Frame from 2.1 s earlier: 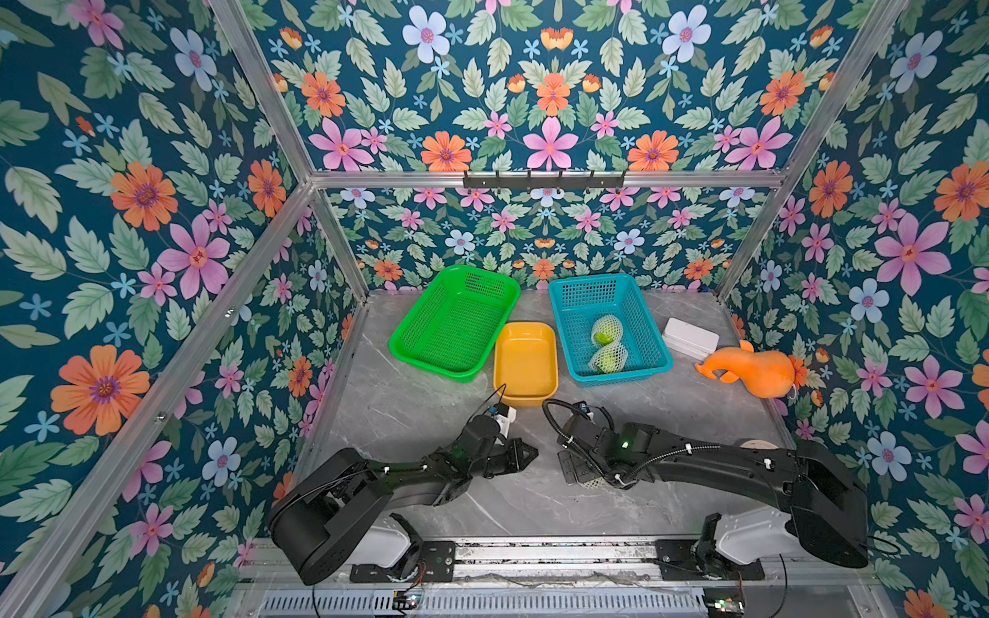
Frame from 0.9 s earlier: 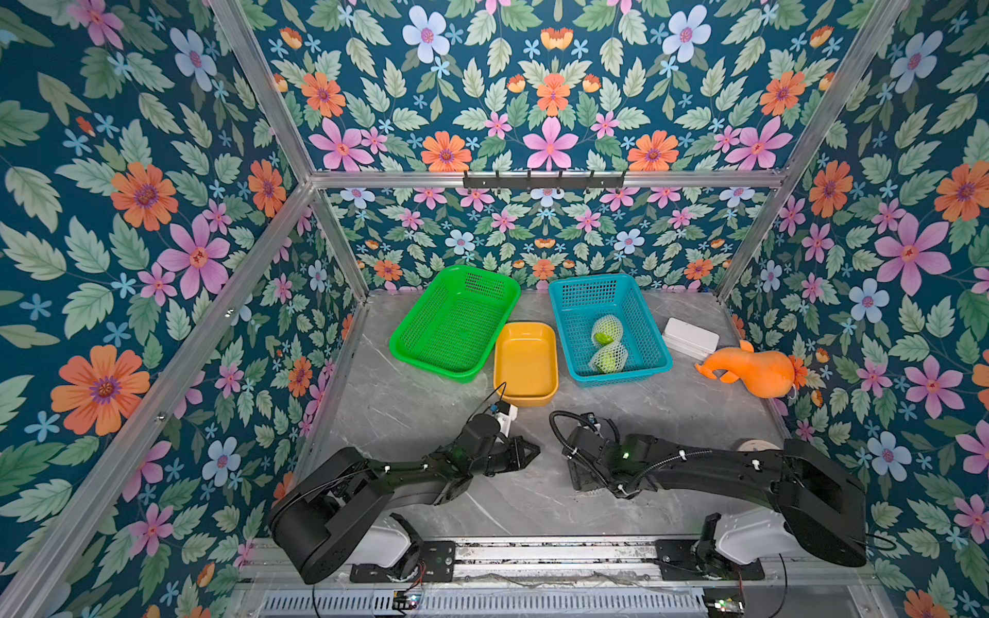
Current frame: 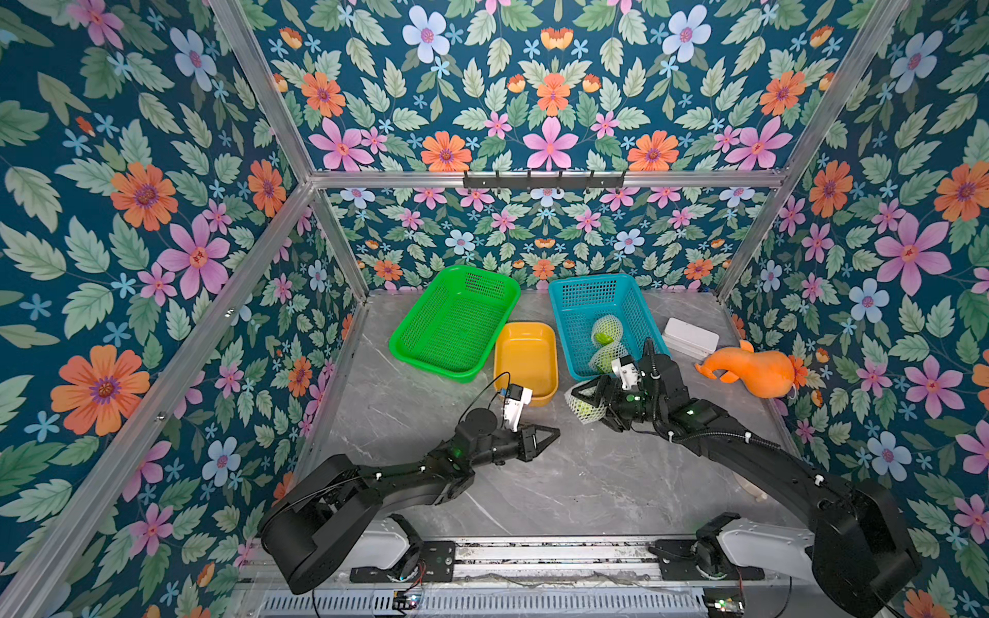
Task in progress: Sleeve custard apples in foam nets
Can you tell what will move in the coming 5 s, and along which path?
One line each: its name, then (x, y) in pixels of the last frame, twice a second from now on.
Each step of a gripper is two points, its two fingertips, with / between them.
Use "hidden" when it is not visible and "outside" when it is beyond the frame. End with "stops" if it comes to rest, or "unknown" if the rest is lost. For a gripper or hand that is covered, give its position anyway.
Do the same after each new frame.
robot's left gripper: (558, 432)/(559, 432) (559, 416)/(560, 417) (569, 414)/(569, 414) (573, 412)/(573, 412) (575, 411)/(575, 411) (545, 418)/(571, 424) (559, 401)/(587, 417) (578, 402)/(603, 423) (581, 398)/(604, 416) (577, 395)/(600, 412) (566, 391)/(595, 413)

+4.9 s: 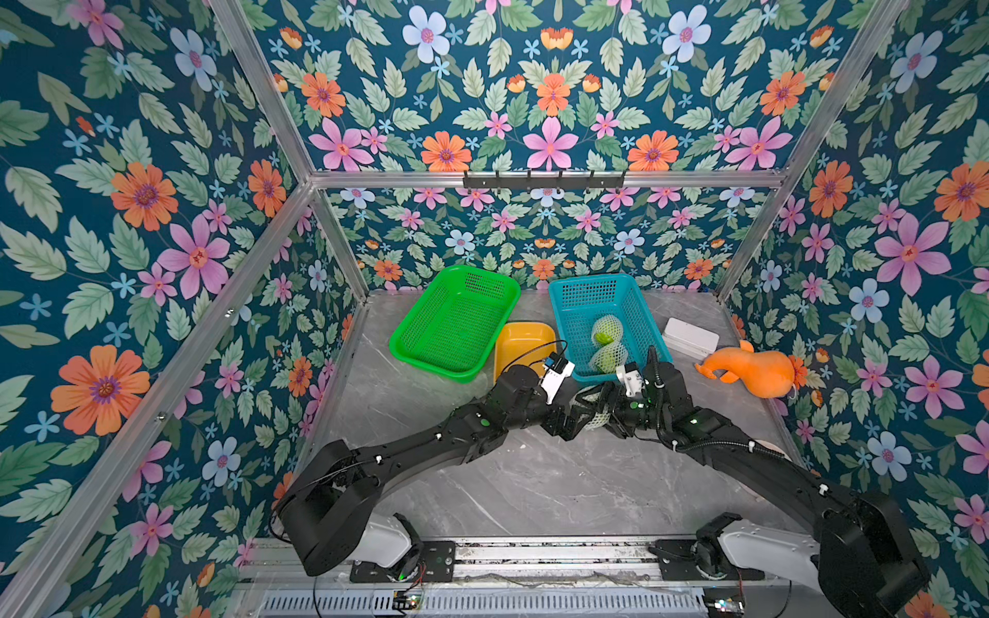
custard apple in foam net: (592, 409) (590, 408) (589, 407) (584, 397) (569, 371) (572, 345) (579, 322) (589, 318) (592, 326) hidden hidden
robot's left gripper: (565, 392)/(594, 413) (578, 394)/(604, 418) (584, 401)/(599, 416) (573, 395)/(589, 408) (562, 374)/(576, 378) (568, 356)/(573, 355) (569, 322)/(583, 319) (587, 322)/(606, 322) (581, 329)/(602, 334) (577, 332)/(597, 341) (583, 337)/(603, 346)
robot's right gripper: (577, 398)/(591, 415) (575, 396)/(589, 414) (574, 396)/(590, 417) (583, 391)/(600, 415) (602, 391)/(620, 416) (607, 397)/(628, 421) (614, 395)/(638, 418) (619, 399)/(647, 419) stops

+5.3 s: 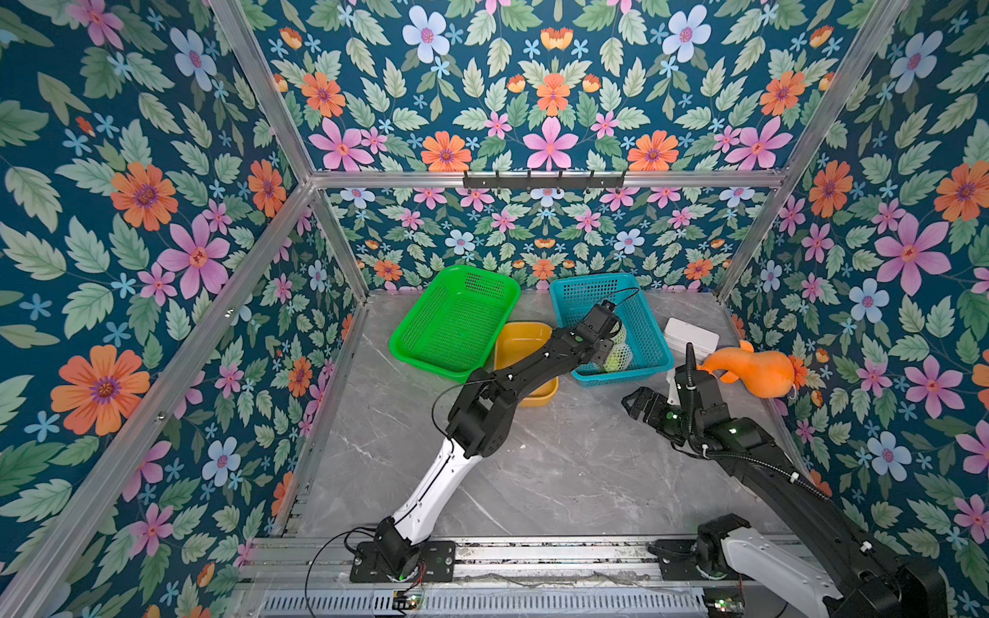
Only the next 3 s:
robot's left gripper: (582, 337)/(602, 347) (570, 338)/(599, 353) (566, 331)/(599, 347) (548, 316)/(584, 329) (442, 333)/(482, 332) (373, 398)/(412, 386) (380, 393)/(419, 383)
robot's right gripper: (623, 401)/(653, 420) (621, 403)/(652, 422) (622, 400)/(652, 419) (639, 384)/(674, 400) (669, 387)/(711, 397) (669, 389)/(709, 398) (667, 375)/(706, 383)

